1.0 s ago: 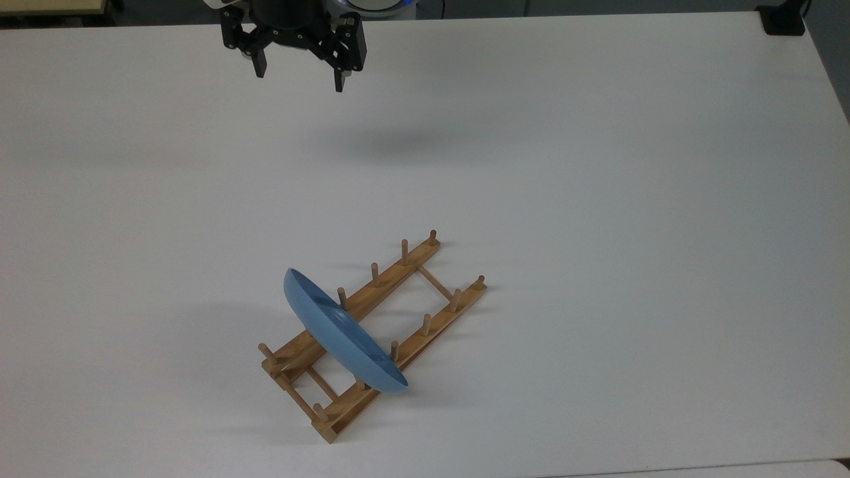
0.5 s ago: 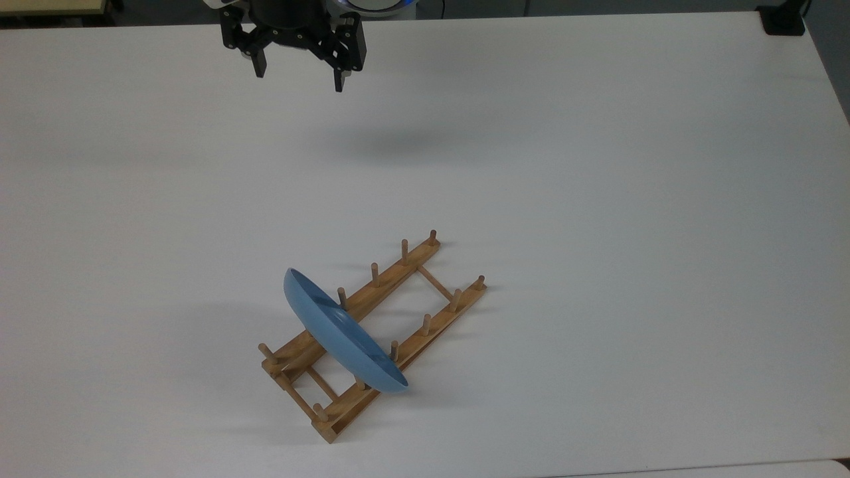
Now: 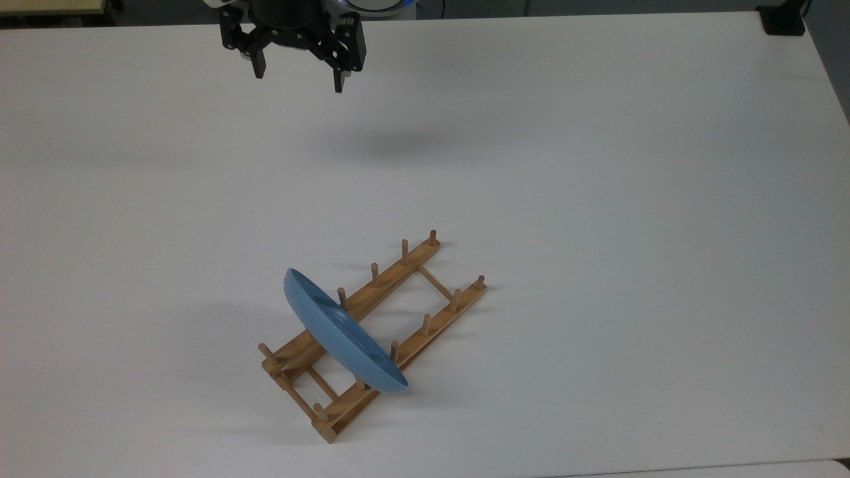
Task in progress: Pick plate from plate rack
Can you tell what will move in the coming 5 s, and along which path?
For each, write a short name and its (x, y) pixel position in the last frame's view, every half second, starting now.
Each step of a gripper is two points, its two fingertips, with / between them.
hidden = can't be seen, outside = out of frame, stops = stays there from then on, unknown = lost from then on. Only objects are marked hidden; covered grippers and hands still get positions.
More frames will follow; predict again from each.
blue plate: (345, 332) (345, 332) (345, 332) (345, 332) (354, 335) (338, 306) (318, 263) (337, 160) (354, 122) (357, 134) (357, 135)
gripper: (264, 76)/(336, 89) (247, 130)/(328, 140) (257, 232)/(320, 240) (275, 280)/(315, 284) (284, 289)/(291, 290) (254, 273)/(259, 273) (206, 220)/(211, 222) (259, 164)/(263, 163) (301, 154)/(303, 152) (308, 171)/(311, 169) (283, 172)/(316, 152)

